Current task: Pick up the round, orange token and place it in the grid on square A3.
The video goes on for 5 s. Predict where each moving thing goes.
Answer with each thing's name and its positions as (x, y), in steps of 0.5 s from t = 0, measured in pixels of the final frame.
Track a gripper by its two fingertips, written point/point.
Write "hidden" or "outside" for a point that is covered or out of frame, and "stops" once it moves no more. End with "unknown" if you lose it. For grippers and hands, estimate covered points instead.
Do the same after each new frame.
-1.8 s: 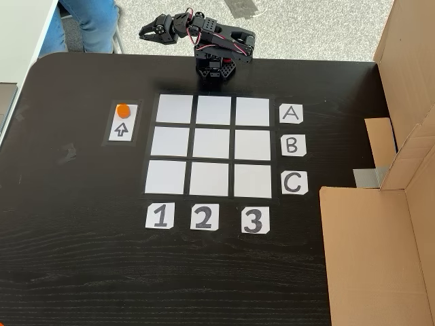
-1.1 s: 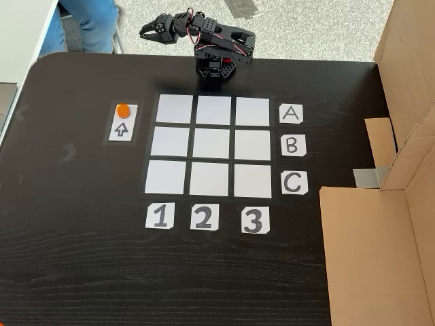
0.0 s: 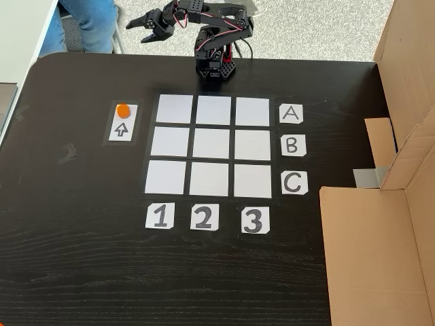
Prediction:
round orange token: (123, 111) (123, 111) (123, 111) (123, 111) (123, 111) (123, 111) (123, 111) (123, 111) (124, 107) (127, 96) (137, 88)
gripper: (140, 42)/(127, 31) (128, 37)/(108, 28) (121, 48)/(96, 45) (122, 70)/(99, 74) (127, 85)/(105, 93) (128, 93)/(108, 104) (128, 100)/(111, 114) (129, 104)/(113, 119) (126, 109)/(121, 114) (122, 104)/(117, 109) (136, 85)/(134, 90)

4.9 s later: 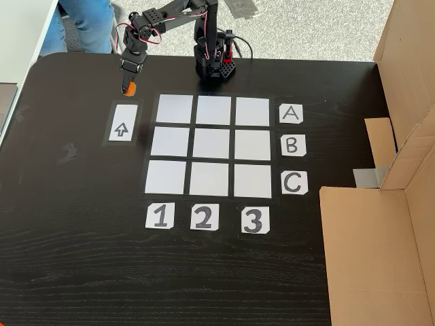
round orange token: (129, 88) (168, 87) (206, 86) (240, 87) (251, 96) (250, 105) stops
gripper: (129, 87)/(126, 92) (166, 84)/(170, 89) (212, 89)/(220, 91) (237, 88)/(246, 89) (247, 99)/(256, 100) (245, 107)/(253, 109) (244, 109)/(253, 112) (243, 106)/(264, 113) (232, 99)/(251, 102) (159, 60)/(157, 48) (125, 17)/(124, 17)

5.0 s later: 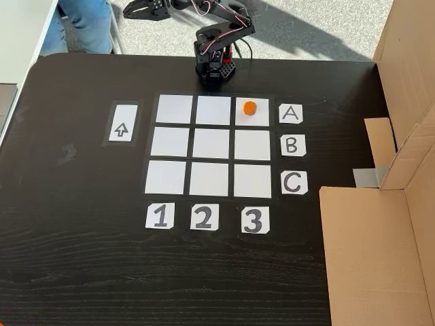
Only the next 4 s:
gripper: (125, 17)/(124, 17) (137, 24)/(137, 24) (144, 42)/(144, 42) stops

